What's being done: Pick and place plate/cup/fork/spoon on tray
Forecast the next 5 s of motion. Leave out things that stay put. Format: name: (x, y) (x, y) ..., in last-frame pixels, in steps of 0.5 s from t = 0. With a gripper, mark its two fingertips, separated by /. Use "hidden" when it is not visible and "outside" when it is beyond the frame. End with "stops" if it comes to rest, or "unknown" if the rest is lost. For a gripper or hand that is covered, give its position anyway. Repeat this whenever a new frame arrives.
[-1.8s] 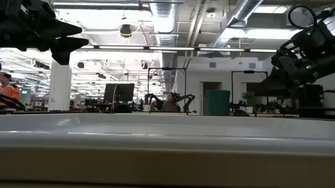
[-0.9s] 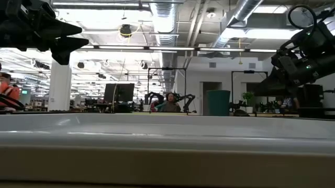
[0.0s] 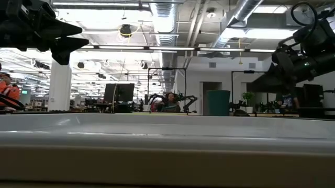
robot's left gripper: (88, 42)/(81, 32) (90, 45)/(86, 34) (90, 47)/(88, 36) (88, 30)/(87, 18) (85, 15)/(82, 3) (97, 23)/(101, 12) (111, 28)/(121, 20) (114, 46)/(122, 37) (135, 55)/(143, 45) (146, 73)/(152, 59) (121, 82)/(131, 75)
robot's right gripper: (251, 84)/(253, 91) (249, 81)/(253, 90) (246, 63)/(248, 75) (250, 27)/(248, 41) (249, 17)/(247, 30) (237, 46)/(241, 54) (222, 35)/(227, 44) (218, 54)/(227, 60) (219, 77)/(230, 81) (224, 87)/(235, 90) (224, 82)/(235, 86)

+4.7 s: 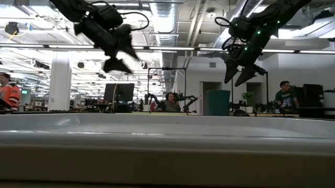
lime green plate: (154, 114) (154, 114) (154, 114) (154, 114) (154, 114) (154, 109) (149, 85) (140, 50) (143, 29) (151, 53) (93, 95)
robot's left gripper: (133, 74)/(139, 62) (116, 92)/(127, 85) (119, 114)/(130, 108) (123, 119)/(131, 114) (126, 116)/(126, 116) (131, 109)/(131, 109) (128, 77)/(128, 77) (116, 43)/(116, 43) (120, 30)/(120, 30) (120, 48)/(120, 48) (86, 79)/(86, 79)

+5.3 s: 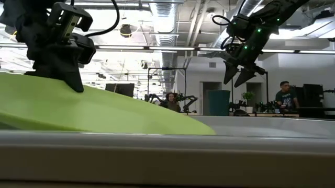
lime green plate: (86, 106) (83, 113) (87, 116) (94, 120) (99, 124) stops
robot's left gripper: (80, 93)/(80, 93) (73, 102)/(74, 100) (71, 101)/(78, 90) (69, 101)/(77, 90) (78, 84)/(85, 70) (133, 50)/(136, 40) (167, 54)/(171, 48) (195, 76)/(200, 70) (206, 89)/(212, 85) (205, 90)/(211, 86) (203, 98)/(210, 95)
robot's right gripper: (224, 83)/(235, 87) (224, 83)/(235, 87) (224, 83)/(235, 87) (224, 83)/(235, 87) (224, 83)/(235, 87) (222, 82)/(233, 86) (224, 83)/(235, 87) (226, 84)/(237, 88) (227, 85)/(238, 88) (234, 94)/(246, 95) (237, 94)/(249, 95)

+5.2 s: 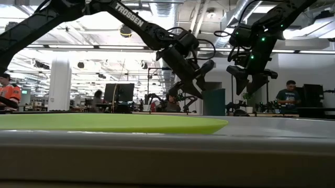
teal cup: (215, 104) (205, 98) (169, 65) (122, 41) (98, 58) (93, 83) (96, 93) (99, 95) stops
robot's left gripper: (204, 98)/(208, 95) (200, 93)/(201, 93) (166, 64)/(166, 64) (122, 31)/(122, 31) (96, 54)/(96, 54) (95, 75)/(95, 75) (98, 86)/(98, 86) (99, 87)/(99, 87) (99, 87)/(99, 87) (98, 88)/(101, 87) (97, 88)/(103, 86)

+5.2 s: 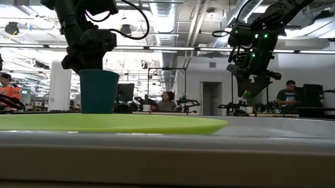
robot's left gripper: (97, 88)/(102, 85) (100, 81)/(105, 76) (99, 60)/(104, 52) (25, 48)/(30, 35) outside outside outside outside outside outside outside
robot's right gripper: (239, 97)/(252, 98) (239, 97)/(252, 98) (239, 97)/(252, 98) (239, 97)/(252, 98) (239, 97)/(251, 98) (237, 96)/(249, 97) (236, 95)/(248, 97) (235, 95)/(247, 97) stops

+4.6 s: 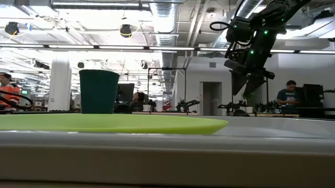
peach plastic spoon: hidden (18, 25) (103, 6) (150, 1) (180, 12) (216, 38) (255, 54) (273, 58) (254, 74) (269, 102) (275, 126)
robot's left gripper: outside outside outside outside (181, 10)/(183, 8) (214, 45)/(216, 42) (259, 59)/(263, 56) (248, 62)/(251, 60) (234, 73)/(238, 71) (248, 98)/(251, 96) (258, 126)/(262, 124)
robot's right gripper: (234, 94)/(245, 96) (234, 94)/(245, 96) (234, 94)/(245, 96) (235, 95)/(245, 96) (231, 82)/(241, 85) (253, 29)/(261, 39) (275, 32)/(284, 41) (279, 32)/(287, 41) (280, 33)/(289, 42) (280, 33)/(289, 42) (283, 35)/(291, 43)

